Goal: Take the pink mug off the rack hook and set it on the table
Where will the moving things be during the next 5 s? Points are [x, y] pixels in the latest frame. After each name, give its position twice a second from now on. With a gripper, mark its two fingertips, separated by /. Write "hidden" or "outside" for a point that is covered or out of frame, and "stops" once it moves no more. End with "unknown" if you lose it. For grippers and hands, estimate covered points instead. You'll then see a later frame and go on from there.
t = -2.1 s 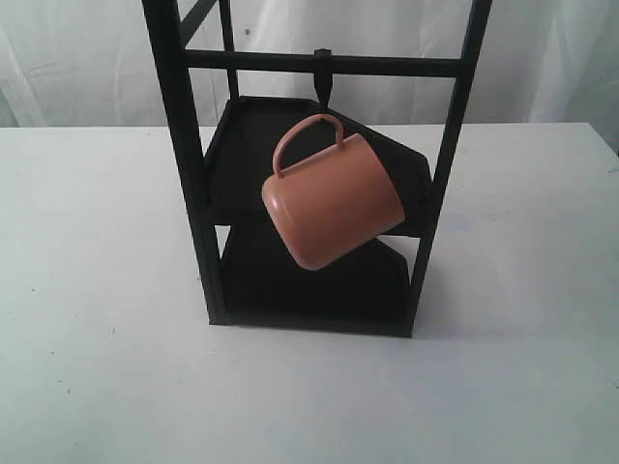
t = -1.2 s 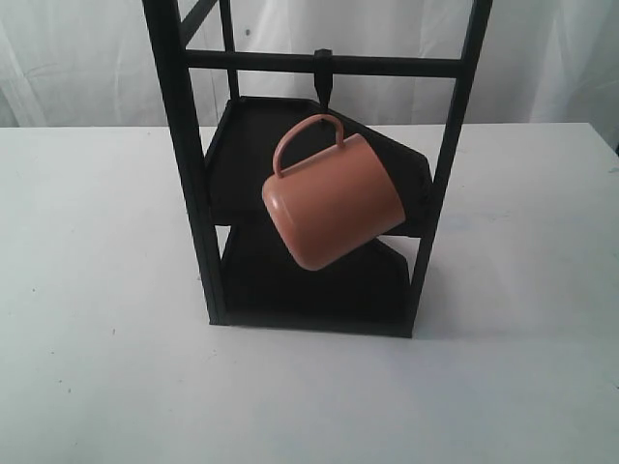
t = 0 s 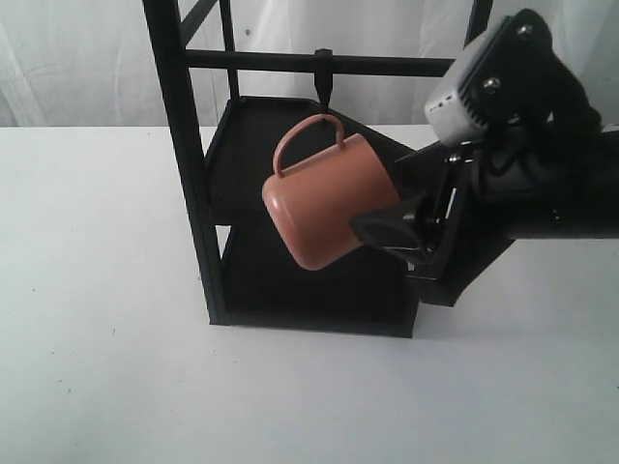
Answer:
pink mug: [332, 198] [330, 199] [330, 190] [336, 173] [346, 217] [430, 294] [541, 324] [553, 320] [510, 322] [473, 330] [450, 338]
black shelf rack with hook: [309, 179] [309, 179] [316, 177] [326, 174] [328, 174] [329, 174] [329, 174] [330, 173] [333, 171] [336, 169] [339, 168]
robot's right gripper: [360, 228]/[400, 174] [313, 236]/[346, 186] [299, 233]/[320, 204] [310, 210]/[315, 203] [306, 225]/[311, 217] [396, 363]/[400, 353] [543, 356]/[549, 348] [504, 342]/[511, 337] [478, 337]/[485, 333] [435, 356]/[441, 352] [413, 364]/[419, 359]

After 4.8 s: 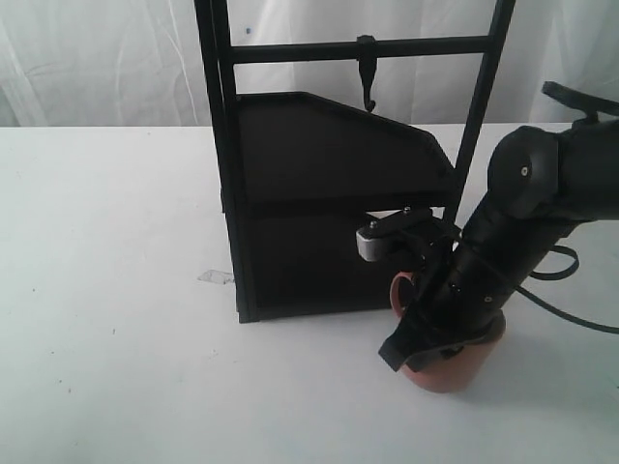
pink mug: [451, 335] [448, 342] [445, 346] stops
robot's right gripper: [411, 362]/[417, 357] [414, 381]/[420, 375] [412, 381]/[419, 373] [401, 367]/[424, 343] [417, 337]/[442, 312] [559, 276]/[559, 276] outside outside [600, 349]/[600, 349] [594, 362]/[595, 362] [612, 354]/[612, 354]

